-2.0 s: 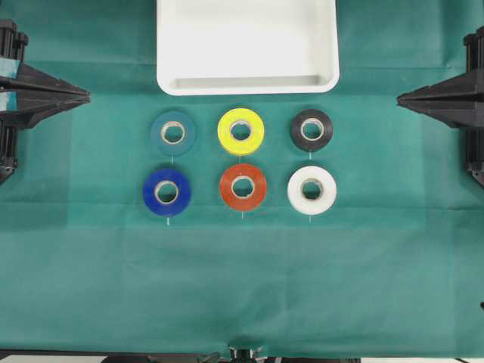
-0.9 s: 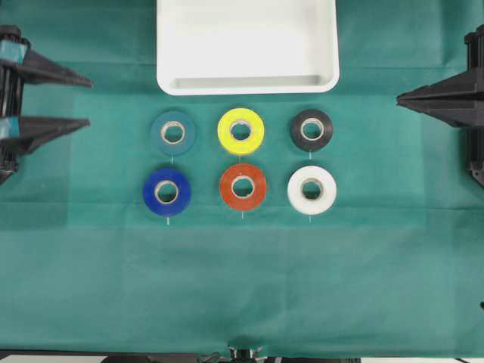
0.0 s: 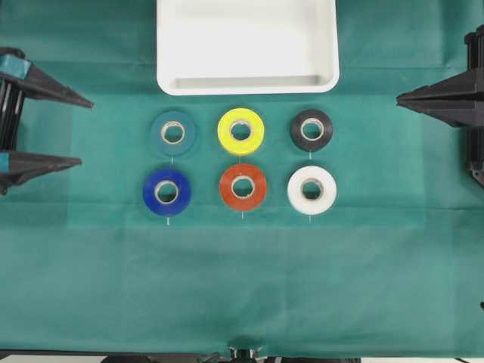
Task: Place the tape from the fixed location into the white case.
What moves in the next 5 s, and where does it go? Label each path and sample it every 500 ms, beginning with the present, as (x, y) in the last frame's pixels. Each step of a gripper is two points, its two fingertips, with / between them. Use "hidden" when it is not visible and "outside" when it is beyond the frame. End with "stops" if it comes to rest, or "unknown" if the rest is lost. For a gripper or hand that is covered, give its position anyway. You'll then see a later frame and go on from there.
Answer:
robot's left gripper: (95, 102)/(80, 170) (96, 110)/(79, 178) (136, 116)/(120, 185) (160, 122)/(145, 190) (158, 138)/(147, 201) (147, 146)/(140, 206) (144, 146)/(137, 206) (146, 146)/(139, 206) (147, 154)/(140, 211) (159, 170)/(152, 223) (167, 180)/(160, 231)
robot's right gripper: (413, 108)/(413, 104) (413, 108)/(412, 104) (412, 108)/(412, 104) (412, 109)/(411, 104) (411, 109)/(411, 104) (410, 109)/(410, 105) (407, 110)/(407, 106) (405, 110)/(405, 106) (404, 111)/(404, 106) (400, 112)/(400, 108) (397, 114)/(397, 109)

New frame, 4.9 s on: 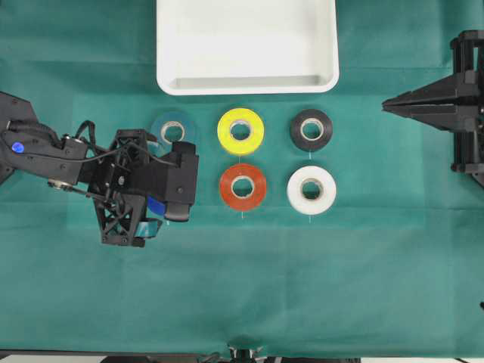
blue tape roll: (167, 192) (167, 192) (167, 192) (167, 192) (167, 191) (167, 191) (167, 191) (165, 189) (157, 186) (147, 181) (142, 178)
robot's left gripper: (164, 176)/(157, 227) (169, 183)/(162, 233) (169, 186)/(162, 234) (169, 187)/(162, 235) (169, 192)/(163, 230) (167, 203)/(165, 216) (167, 203)/(165, 216) (165, 203)/(163, 216) (160, 200)/(157, 214) (146, 195)/(143, 211) (140, 191)/(137, 207)

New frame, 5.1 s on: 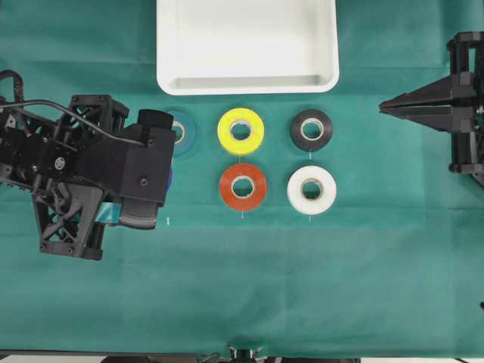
blue tape roll: (140, 177) (140, 177) (140, 176) (140, 162) (133, 88) (138, 44) (162, 31) (185, 18) (231, 4) (242, 2) (243, 5)
robot's left gripper: (139, 190)/(136, 207) (139, 189)/(135, 206) (139, 189)/(135, 206) (141, 181)/(138, 198) (141, 100)/(142, 117) (128, 47)/(131, 63) (132, 48)/(135, 63) (181, 36)/(183, 52) (240, 16)/(241, 32) (248, 11)/(248, 27) (249, 15)/(250, 31)

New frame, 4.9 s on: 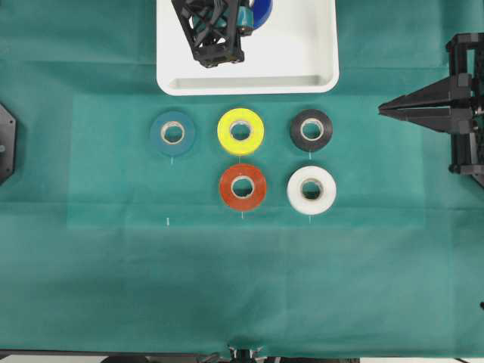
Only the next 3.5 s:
blue tape roll: (244, 4) (239, 16) (234, 22) (231, 23) (231, 28) stops
robot's left gripper: (249, 14)/(250, 30) (241, 31)/(242, 45) (243, 35)/(245, 47) (237, 37)/(238, 48) (238, 40)/(239, 52) (241, 40)/(242, 52) (236, 22)/(240, 65) (235, 9)/(238, 57)

